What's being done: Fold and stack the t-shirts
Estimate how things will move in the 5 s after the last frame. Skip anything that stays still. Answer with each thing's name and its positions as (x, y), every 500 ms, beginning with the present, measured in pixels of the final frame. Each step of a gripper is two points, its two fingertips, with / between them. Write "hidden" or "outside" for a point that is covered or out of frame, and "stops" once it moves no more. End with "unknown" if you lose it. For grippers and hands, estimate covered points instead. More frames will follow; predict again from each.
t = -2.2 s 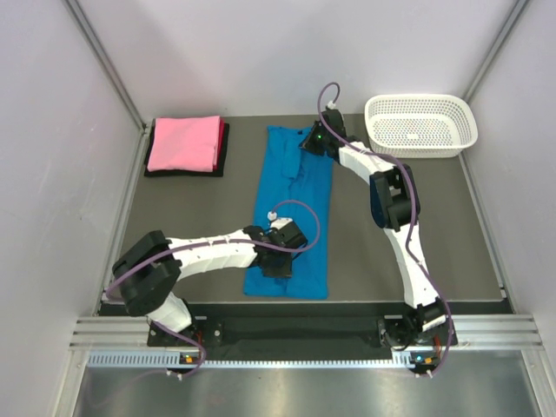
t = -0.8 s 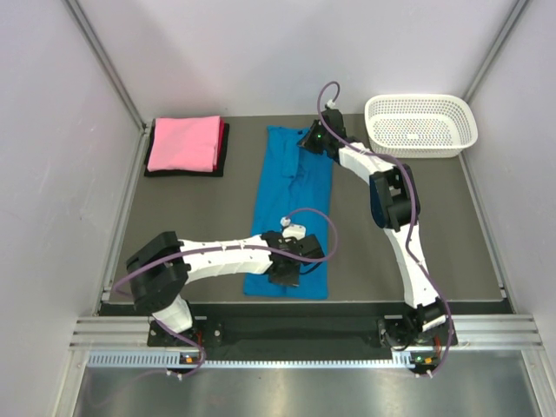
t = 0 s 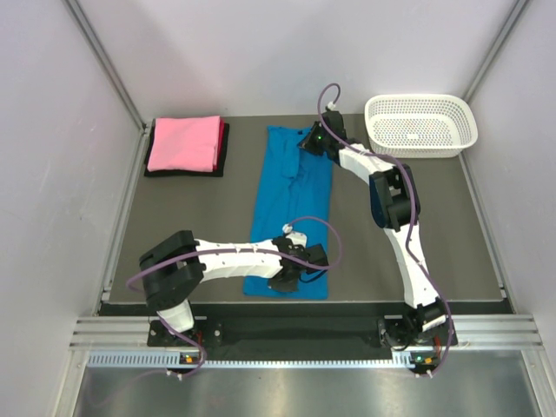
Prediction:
robot's left gripper: (279, 288)/(279, 288) (282, 284)/(282, 284) (278, 282)/(286, 284) (280, 290)/(283, 291) (282, 290)/(282, 290) (283, 290)/(283, 290) (239, 237)/(249, 236) (230, 263)/(242, 261) (236, 284)/(247, 282) (238, 284)/(249, 282) (239, 280)/(250, 278)
robot's right gripper: (298, 146)/(298, 146) (300, 146)/(300, 146) (302, 145)/(302, 145) (302, 145)/(302, 145) (302, 145)/(302, 145) (305, 143)/(305, 143) (310, 143)/(316, 146) (335, 181)/(344, 186) (324, 276)/(333, 278) (319, 288)/(326, 290) (320, 290)/(328, 292)

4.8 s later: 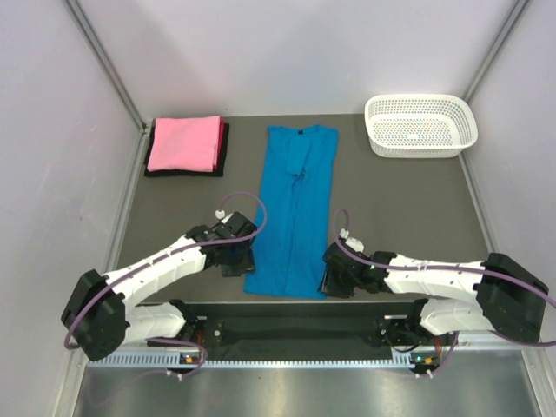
blue t-shirt: (293, 213) (293, 213) (294, 205) (296, 197) (297, 187) (297, 180) stops
robot's left gripper: (240, 274)/(253, 272) (240, 288)/(248, 287) (256, 296)/(256, 296) (264, 265)/(264, 265) (264, 200)/(264, 200) (265, 181)/(265, 181) (269, 174)/(269, 174) (257, 173)/(260, 171) (280, 183)/(283, 182) (278, 171)/(281, 171) (257, 168)/(264, 166)
robot's right gripper: (320, 290)/(326, 292) (320, 289)/(329, 292) (331, 293)/(331, 293) (328, 268)/(328, 268) (324, 198)/(324, 198) (324, 173)/(324, 173) (331, 175)/(331, 175) (328, 166)/(332, 166) (329, 184)/(330, 184) (323, 177)/(324, 177) (325, 162)/(331, 163)

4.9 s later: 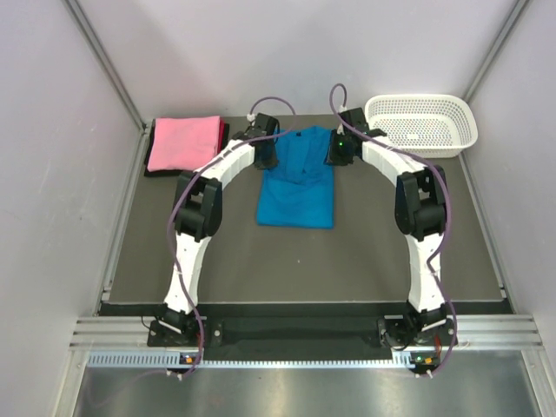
blue t-shirt: (297, 178) (297, 178) (297, 178) (297, 183) (298, 188) (298, 189) (298, 189) (299, 191) (301, 197) (306, 214) (304, 202)
robot's left gripper: (268, 167)/(272, 167) (251, 186)/(261, 184) (256, 206)/(263, 205) (258, 220)/(258, 220) (250, 234)/(258, 232) (252, 248)/(262, 242) (258, 246)/(267, 240) (263, 242)/(263, 242) (266, 246)/(266, 246) (273, 261)/(273, 261) (263, 207)/(263, 207)
robot's right gripper: (325, 163)/(328, 164) (332, 192)/(341, 194) (328, 210)/(336, 212) (332, 223)/(332, 223) (339, 237)/(345, 238) (336, 242)/(344, 247) (330, 236)/(337, 242) (332, 237)/(335, 239) (342, 238)/(342, 238) (354, 257)/(354, 257) (346, 202)/(346, 202)

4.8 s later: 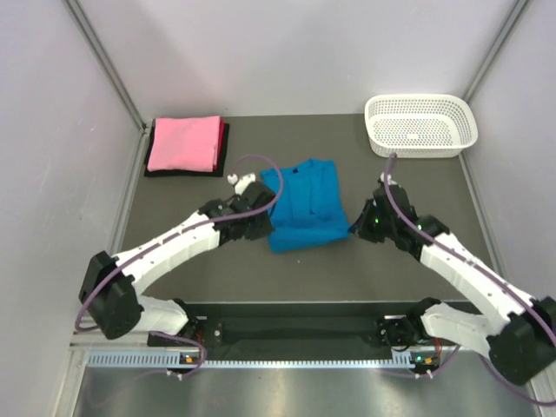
blue t-shirt: (305, 206) (302, 194) (301, 183) stops
robot's left gripper: (268, 231)/(268, 231) (262, 171)/(262, 171) (263, 159)/(263, 159) (254, 154)/(260, 152) (276, 174)/(283, 173) (270, 169)/(276, 167) (266, 151)/(274, 149) (276, 176)/(284, 175) (268, 210)/(275, 208) (258, 204)/(267, 202) (255, 183)/(266, 176)
robot's right gripper: (351, 230)/(351, 230) (334, 168)/(334, 168) (328, 152)/(328, 152) (329, 153)/(336, 155) (329, 169)/(338, 170) (327, 163)/(333, 164) (329, 161)/(335, 162) (333, 167)/(343, 169) (337, 194)/(341, 195) (336, 194)/(342, 195) (337, 184)/(351, 186)

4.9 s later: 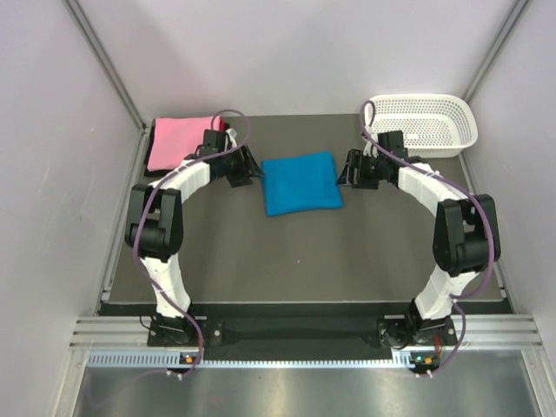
blue t-shirt: (301, 183) (301, 183) (301, 183) (287, 176) (244, 161) (203, 139) (203, 141) (198, 139) (195, 136) stops
robot's left gripper: (253, 182)/(265, 176) (260, 185)/(270, 178) (268, 178)/(270, 177) (261, 161)/(261, 161) (227, 135)/(227, 135) (192, 108)/(192, 108) (171, 114)/(171, 114) (163, 120)/(163, 120) (158, 116)/(158, 116) (145, 118)/(165, 116) (196, 147)/(221, 140)
robot's right gripper: (337, 184)/(351, 186) (337, 184)/(352, 187) (338, 181)/(353, 184) (339, 187)/(354, 190) (339, 184)/(354, 187) (339, 180)/(354, 183) (338, 178)/(353, 181) (335, 181)/(351, 184) (335, 179)/(351, 181) (336, 179)/(352, 182) (342, 173)/(366, 177)

